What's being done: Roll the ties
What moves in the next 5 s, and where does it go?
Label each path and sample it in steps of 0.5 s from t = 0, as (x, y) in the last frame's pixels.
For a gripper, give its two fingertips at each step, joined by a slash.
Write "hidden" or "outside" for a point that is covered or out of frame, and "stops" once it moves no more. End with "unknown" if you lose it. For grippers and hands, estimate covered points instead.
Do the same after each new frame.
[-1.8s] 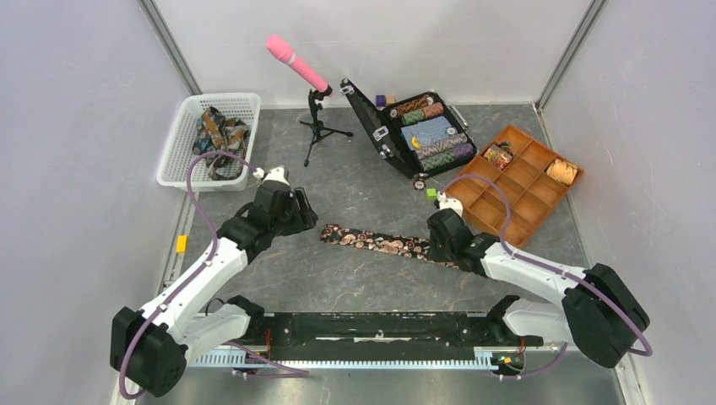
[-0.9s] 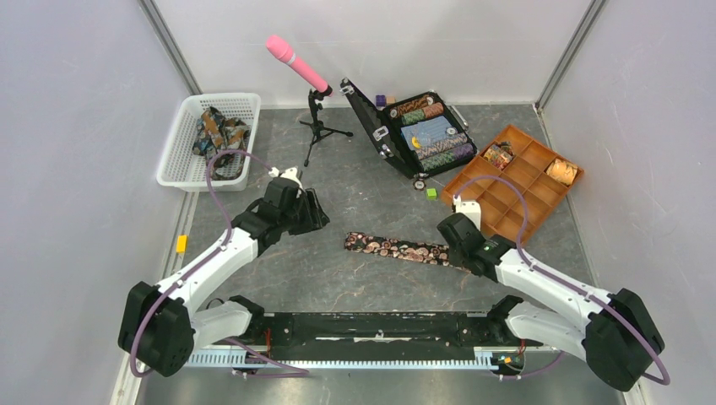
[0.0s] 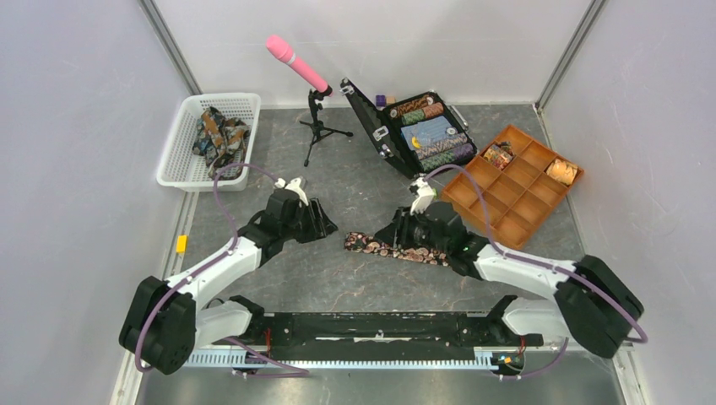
robot's left gripper: (324, 231)/(336, 228) (326, 235)/(337, 231) (328, 235)/(339, 232) (328, 235)/(339, 232) (336, 235)/(346, 233) (338, 240)/(350, 237) (346, 241)/(356, 238) (350, 242)/(358, 240) (354, 241)/(357, 240) (346, 243)/(350, 242) (339, 242)/(345, 243)
robot's right gripper: (376, 235)/(383, 233) (364, 243)/(372, 242) (357, 235)/(364, 234) (361, 238)/(365, 238) (362, 240)/(366, 240) (362, 240)/(366, 240) (362, 240)/(365, 240) (362, 240)/(365, 240) (362, 240)/(365, 240) (366, 231)/(378, 230) (394, 229)/(410, 227)

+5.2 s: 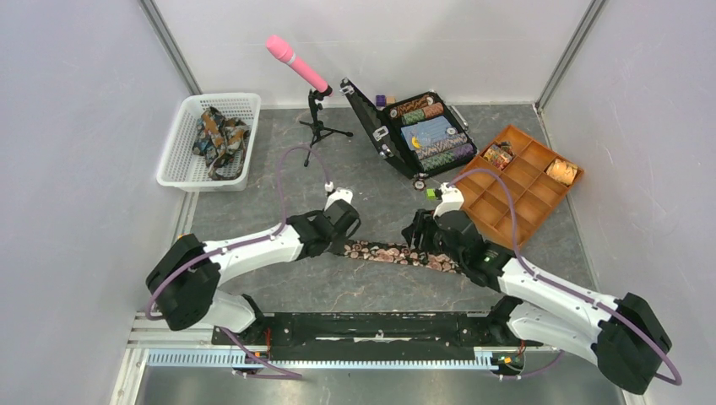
robot's left gripper: (333, 240)/(338, 241) (328, 240)/(332, 242) (333, 239)/(336, 242) (336, 242)/(339, 245) (338, 244)/(342, 248) (343, 246)/(349, 252) (349, 245)/(357, 251) (349, 242)/(360, 250) (351, 237)/(364, 245) (322, 224)/(342, 225) (312, 239)/(326, 233)
robot's right gripper: (404, 231)/(421, 229) (420, 226)/(439, 226) (427, 226)/(448, 227) (429, 226)/(450, 226) (428, 226)/(450, 227) (428, 227)/(450, 227) (425, 229)/(448, 229) (424, 229)/(447, 229) (425, 225)/(448, 226) (412, 224)/(432, 224) (361, 250)/(374, 248)

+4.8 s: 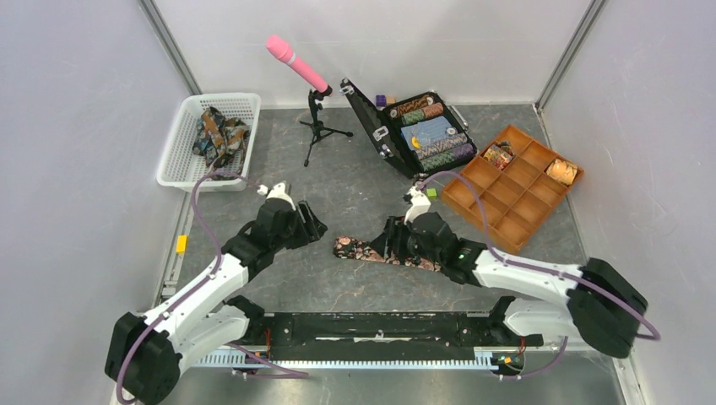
robot's left gripper: (309, 233)/(325, 227) (318, 238)/(331, 232) (321, 239)/(333, 233) (323, 246)/(336, 241) (330, 245)/(343, 240) (331, 244)/(345, 240) (336, 244)/(348, 240) (344, 244)/(352, 241) (345, 245)/(354, 242) (349, 246)/(353, 245) (343, 239)/(348, 238)
robot's right gripper: (371, 244)/(385, 241) (353, 249)/(362, 247) (349, 245)/(353, 245) (352, 248)/(355, 248) (356, 249)/(359, 249) (357, 248)/(359, 248) (357, 249)/(360, 249) (359, 248)/(362, 248) (360, 248)/(362, 248) (360, 249)/(363, 249) (362, 238)/(368, 238)

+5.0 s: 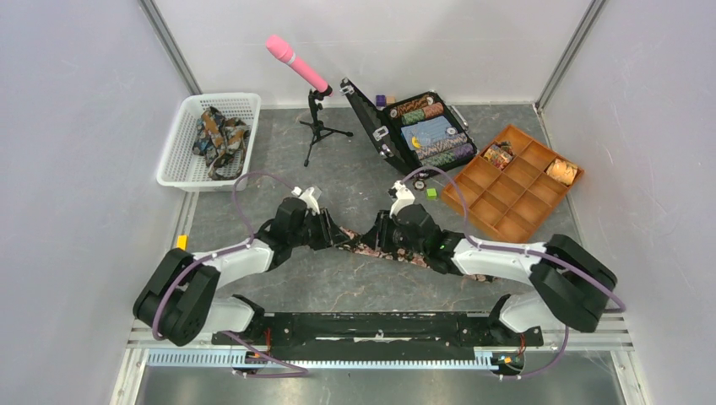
robot's right gripper: (362, 238)/(368, 237) (383, 233)/(390, 232) (397, 231)/(404, 230) (409, 227)/(417, 226) (423, 216)/(432, 216) (425, 218)/(435, 218) stops

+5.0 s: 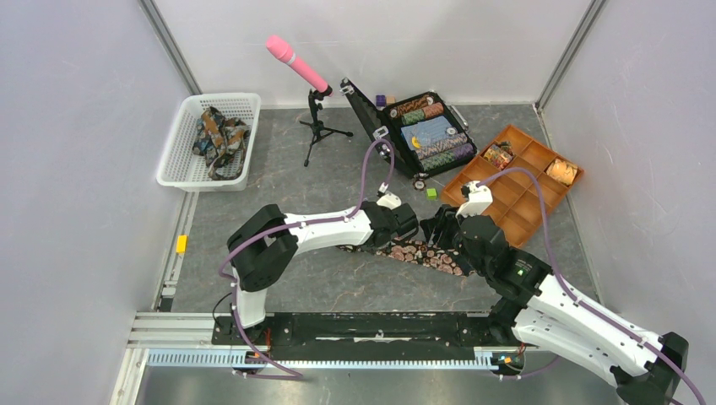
robot's left gripper: (349, 236)/(361, 242) (356, 239)/(369, 245) (356, 233)/(370, 239) (329, 202)/(349, 204) (270, 213)/(297, 202) (264, 216)/(290, 203) (264, 217)/(289, 203) (263, 217)/(289, 203) (262, 218)/(287, 204) (268, 219)/(293, 206) (302, 229)/(322, 219)
robot's right gripper: (422, 221)/(436, 221) (422, 221)/(436, 221) (426, 211)/(446, 211) (414, 208)/(444, 200) (356, 252)/(372, 227) (340, 249)/(353, 223) (343, 252)/(355, 225) (345, 249)/(354, 229) (344, 247)/(351, 230) (343, 243)/(358, 220) (371, 236)/(380, 234)

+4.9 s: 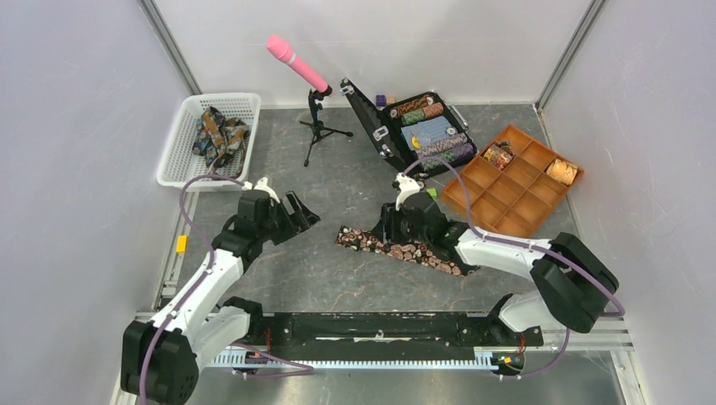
robot's left gripper: (298, 229)/(318, 218) (319, 229)/(337, 222) (323, 232)/(340, 225) (332, 236)/(349, 231) (329, 230)/(346, 224) (330, 234)/(347, 228) (334, 238)/(350, 233) (336, 237)/(350, 235) (338, 233)/(352, 233) (346, 233)/(353, 234) (345, 230)/(352, 230)
robot's right gripper: (372, 232)/(382, 229) (358, 237)/(362, 237) (358, 242)/(362, 243) (363, 241)/(367, 241) (357, 233)/(361, 233) (357, 237)/(360, 238) (357, 237)/(361, 237) (358, 235)/(361, 236) (359, 235)/(362, 236) (359, 235)/(363, 235) (362, 232)/(369, 232)

